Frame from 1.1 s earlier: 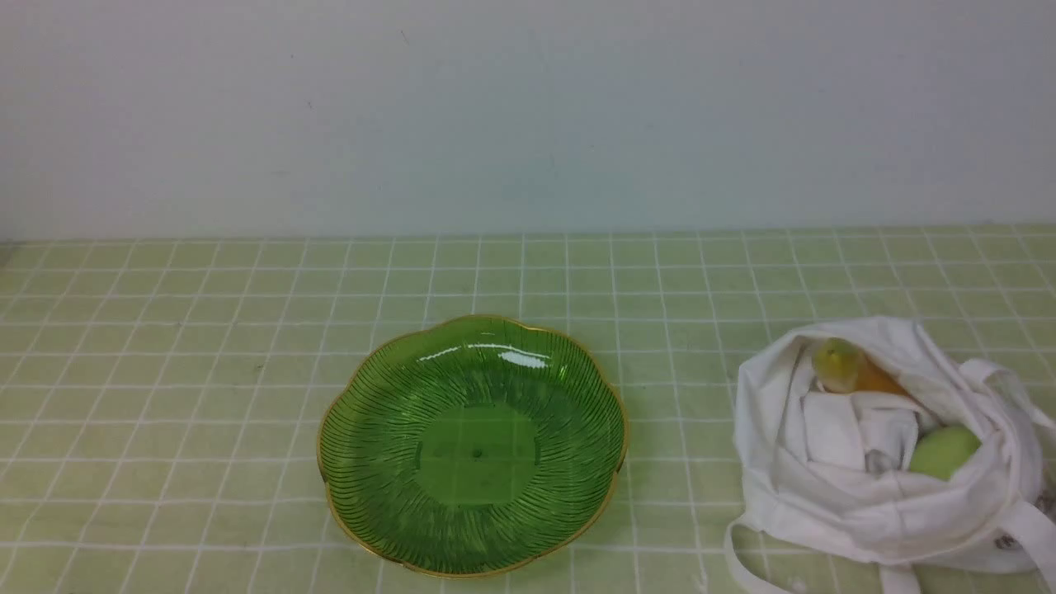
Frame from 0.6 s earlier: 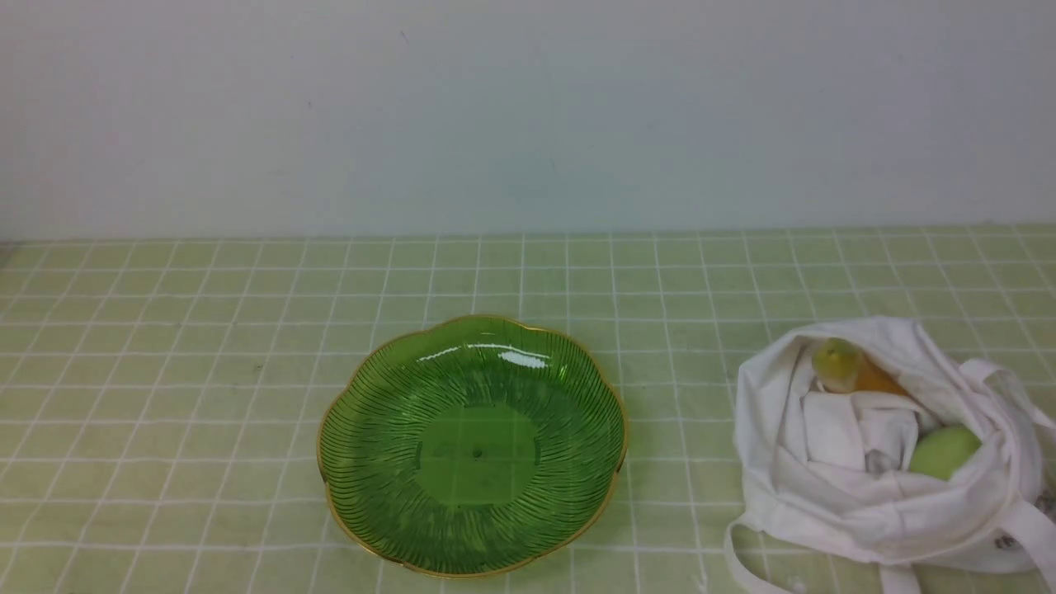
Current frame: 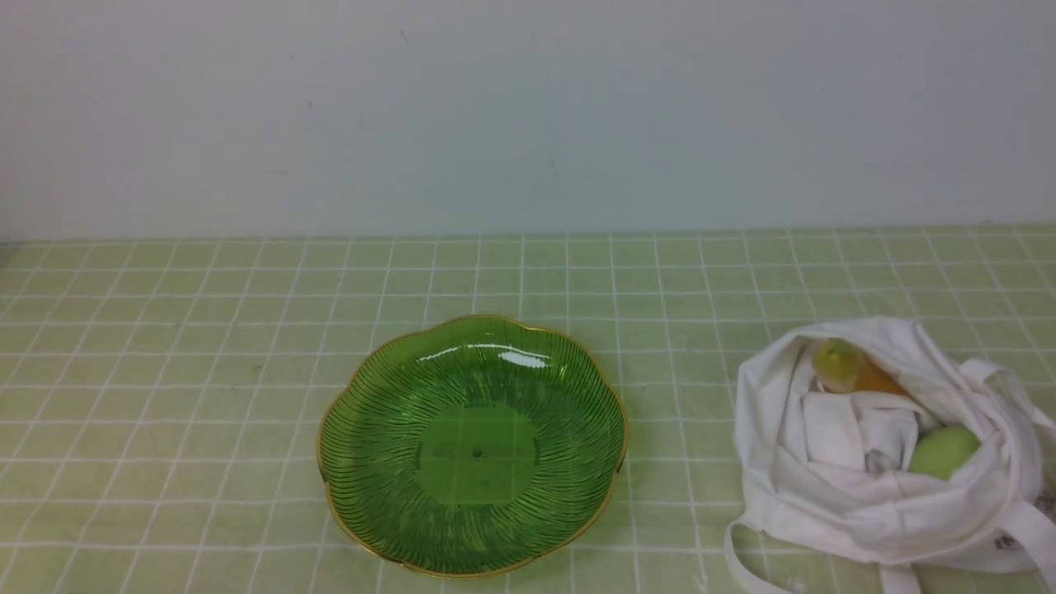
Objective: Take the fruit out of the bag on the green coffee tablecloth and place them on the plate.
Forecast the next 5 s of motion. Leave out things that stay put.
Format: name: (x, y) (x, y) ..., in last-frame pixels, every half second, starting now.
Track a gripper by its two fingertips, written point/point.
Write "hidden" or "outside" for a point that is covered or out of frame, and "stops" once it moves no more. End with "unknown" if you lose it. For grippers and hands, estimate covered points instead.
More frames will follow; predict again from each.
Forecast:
yellow banana: (868, 378) (868, 378) (868, 378) (868, 378) (868, 378) (868, 377) (861, 381) (768, 369) (589, 350) (521, 413) (462, 469)
robot's right gripper: outside outside outside (1003, 404)/(1004, 403) (808, 360)/(854, 326) (799, 385)/(839, 346) (830, 318)/(857, 294) (778, 299)/(806, 285) (545, 253)/(570, 240) (428, 351)/(464, 344) (508, 234)/(561, 219)

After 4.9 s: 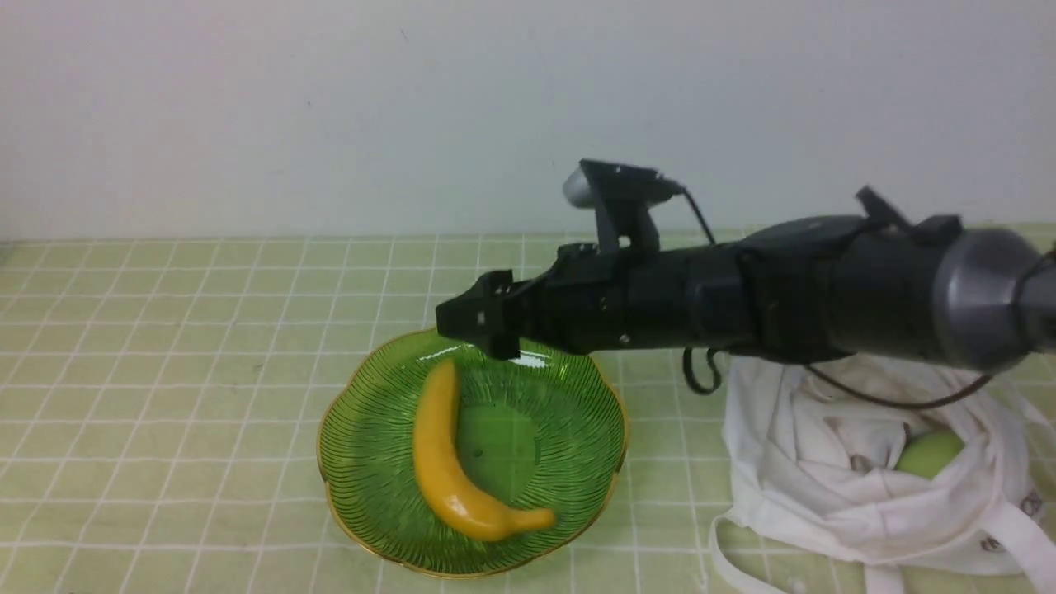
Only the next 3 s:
robot's right gripper: (481, 265)/(540, 252) (827, 62)/(829, 62) outside outside outside outside outside

